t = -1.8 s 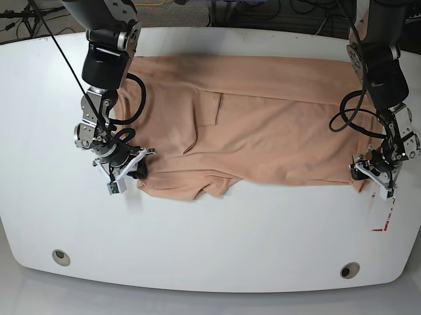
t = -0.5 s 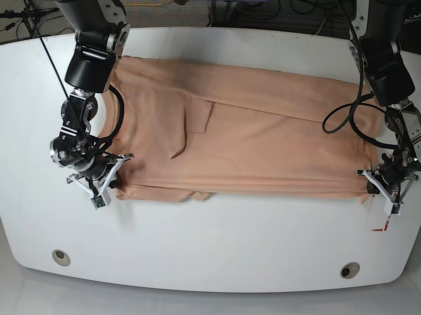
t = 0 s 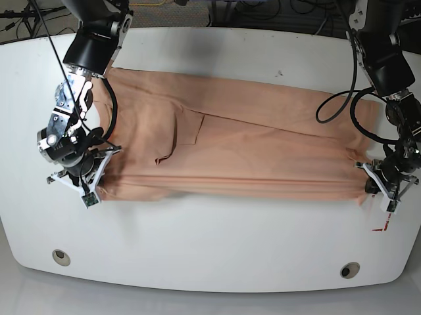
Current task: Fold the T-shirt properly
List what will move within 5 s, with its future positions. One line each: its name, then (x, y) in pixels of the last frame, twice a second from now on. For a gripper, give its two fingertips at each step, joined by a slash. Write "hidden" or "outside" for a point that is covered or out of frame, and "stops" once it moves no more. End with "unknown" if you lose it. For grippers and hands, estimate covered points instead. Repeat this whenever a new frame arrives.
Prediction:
peach T-shirt: (230, 138) (235, 125) (235, 115) (234, 108) (233, 106) (232, 105) (232, 104) (229, 115) (219, 123) (212, 124) (209, 123)
robot's left gripper: (372, 200)/(371, 199) (367, 180)/(367, 180) (370, 154)/(370, 153) (371, 136)/(370, 136) (384, 133)/(369, 126) (393, 156)/(374, 148) (371, 125)/(360, 121) (363, 123)/(355, 121) (336, 135)/(329, 132) (346, 140)/(339, 137) (352, 150)/(344, 147)
robot's right gripper: (99, 187)/(98, 187) (110, 147)/(108, 148) (117, 116)/(116, 117) (119, 106)/(118, 106) (134, 98)/(107, 109) (153, 116)/(134, 123) (145, 104)/(139, 106) (127, 122)/(122, 124) (108, 131)/(100, 134) (140, 168)/(114, 179) (165, 171)/(141, 181)

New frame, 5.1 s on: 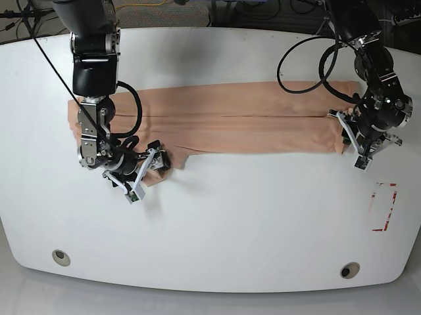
robot's left gripper: (353, 151)/(345, 148) (359, 152)/(351, 149) (358, 150)/(350, 147) (357, 143)/(349, 140) (356, 137)/(348, 134) (356, 134)/(348, 130) (356, 134)/(348, 130) (356, 134)/(348, 130) (360, 128)/(352, 124) stops
robot's right gripper: (166, 171)/(142, 179) (162, 177)/(148, 181) (157, 178)/(156, 179) (151, 157)/(150, 158) (155, 137)/(147, 141) (138, 151)/(112, 160) (122, 144)/(103, 150) (122, 144)/(103, 149) (141, 122)/(127, 127) (171, 128)/(150, 142) (173, 119)/(154, 133)

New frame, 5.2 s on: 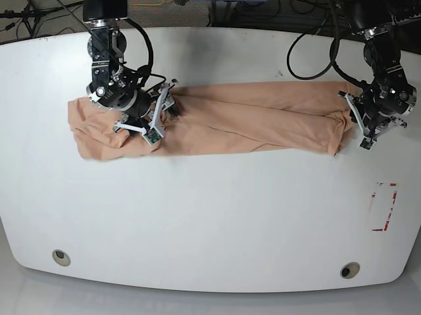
robot's left gripper: (362, 129)/(354, 126) (362, 129)/(354, 126) (367, 129)/(360, 125) (367, 129)/(359, 126) (369, 136)/(361, 133) (394, 140)/(372, 137) (379, 122)/(359, 124) (367, 119)/(350, 121) (350, 125)/(334, 126) (334, 124)/(333, 124) (337, 129)/(335, 129)
robot's right gripper: (176, 118)/(159, 130) (158, 134)/(139, 146) (155, 117)/(149, 120) (156, 118)/(150, 121) (117, 145)/(110, 148) (122, 141)/(116, 143) (124, 138)/(118, 140) (132, 137)/(126, 139) (135, 137)/(129, 139) (132, 137)/(126, 139) (124, 139)/(118, 141)

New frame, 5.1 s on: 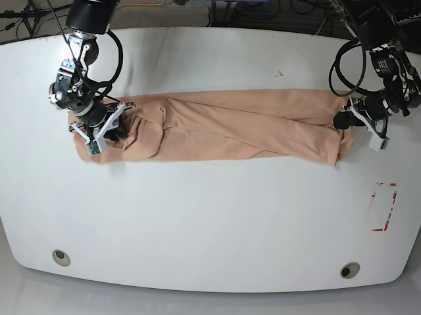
peach T-shirt: (213, 127) (224, 130) (234, 134) (226, 134) (207, 133) (200, 132) (198, 132) (198, 132) (200, 132) stops
robot's left gripper: (339, 132)/(338, 132) (351, 134)/(350, 134) (358, 140)/(357, 139) (343, 167)/(341, 166) (302, 158)/(301, 157) (272, 153)/(269, 151) (257, 159)/(249, 154) (242, 162)/(223, 150) (294, 169)/(275, 160) (299, 156)/(294, 154) (289, 146)/(284, 145)
robot's right gripper: (124, 139)/(118, 141) (112, 144)/(106, 145) (118, 137)/(112, 138) (119, 135)/(113, 136) (120, 135)/(115, 136) (122, 136)/(116, 136) (122, 136)/(116, 136) (122, 136)/(116, 136) (120, 133)/(114, 134) (121, 151)/(115, 153) (110, 151)/(88, 154)

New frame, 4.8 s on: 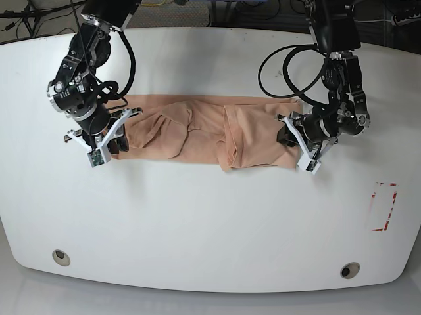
peach T-shirt: (203, 131) (199, 133) (199, 133) (199, 133) (200, 133) (203, 136) (207, 141) (210, 146) (210, 145) stops
robot's left gripper: (286, 149)/(281, 147) (290, 150)/(286, 149) (292, 152)/(288, 150) (292, 152)/(288, 150) (292, 150)/(288, 149) (293, 150)/(289, 149) (283, 152)/(279, 150) (260, 153)/(255, 152) (247, 152)/(243, 150) (247, 151)/(242, 150) (248, 152)/(236, 148)
robot's right gripper: (124, 152)/(117, 154) (94, 143)/(67, 138) (102, 135)/(83, 127) (105, 134)/(88, 126) (125, 138)/(109, 133) (115, 136)/(113, 135) (125, 146)/(122, 146) (179, 163)/(177, 164) (218, 170)/(216, 171) (230, 161)/(221, 167) (254, 150)/(223, 172)

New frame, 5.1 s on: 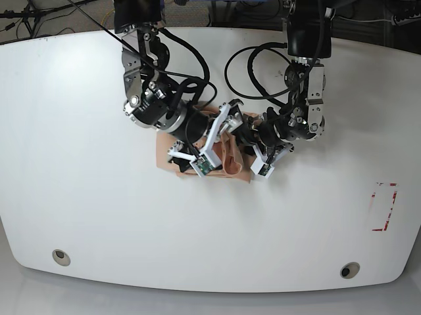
peach T-shirt: (208, 142) (216, 142) stops
robot's left gripper: (249, 153)/(235, 148) (263, 174)/(243, 165) (364, 204)/(341, 200) outside/(419, 173) outside/(414, 150) outside/(410, 138) outside/(409, 137) outside/(410, 138) outside/(404, 134) (411, 135)/(391, 135) (343, 154)/(321, 147)
robot's right gripper: (249, 148)/(220, 168) (213, 148)/(184, 164) (216, 144)/(191, 161) (239, 146)/(215, 166) (273, 147)/(254, 170) (272, 171)/(254, 192) (263, 171)/(259, 176) (263, 173)/(263, 173) (266, 193)/(266, 193) (275, 182)/(258, 203) (235, 193)/(221, 204)

